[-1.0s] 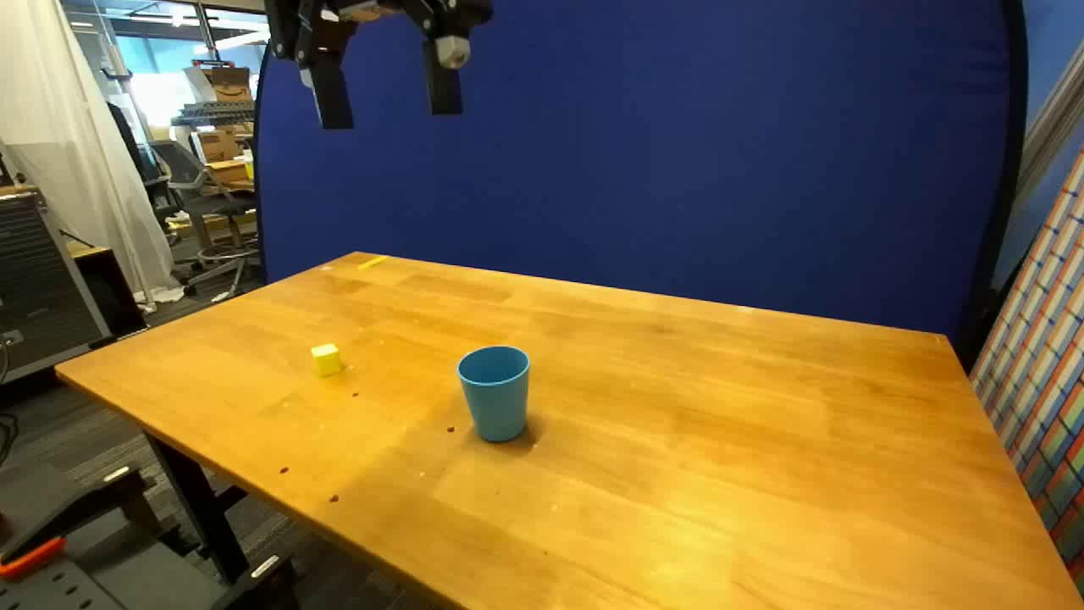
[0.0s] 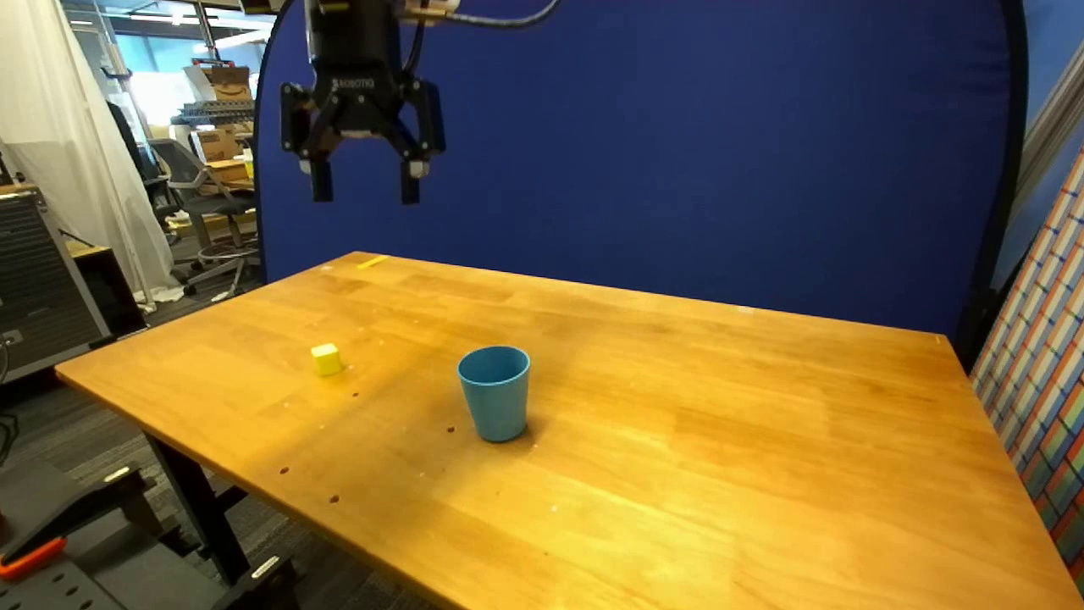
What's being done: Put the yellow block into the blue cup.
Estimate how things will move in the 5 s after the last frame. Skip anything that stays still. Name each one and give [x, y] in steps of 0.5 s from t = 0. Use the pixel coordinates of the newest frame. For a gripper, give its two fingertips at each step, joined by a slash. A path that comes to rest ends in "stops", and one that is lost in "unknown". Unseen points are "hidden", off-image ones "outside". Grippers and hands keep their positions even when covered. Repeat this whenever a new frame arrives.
yellow block: [327, 359] [327, 359] [327, 359] [327, 359] [327, 359] [329, 359] [331, 358] [369, 332] [437, 295] [472, 319] [480, 340]
gripper: [412, 203]/[329, 202] [394, 280]/[321, 278] [393, 321]/[326, 321] [395, 328]/[330, 331] [374, 333]/[309, 335] [358, 346]/[292, 350] [344, 362]/[308, 364] [382, 337]/[359, 338] [455, 291]/[432, 292] [489, 330]/[467, 326] [495, 344]/[476, 337]

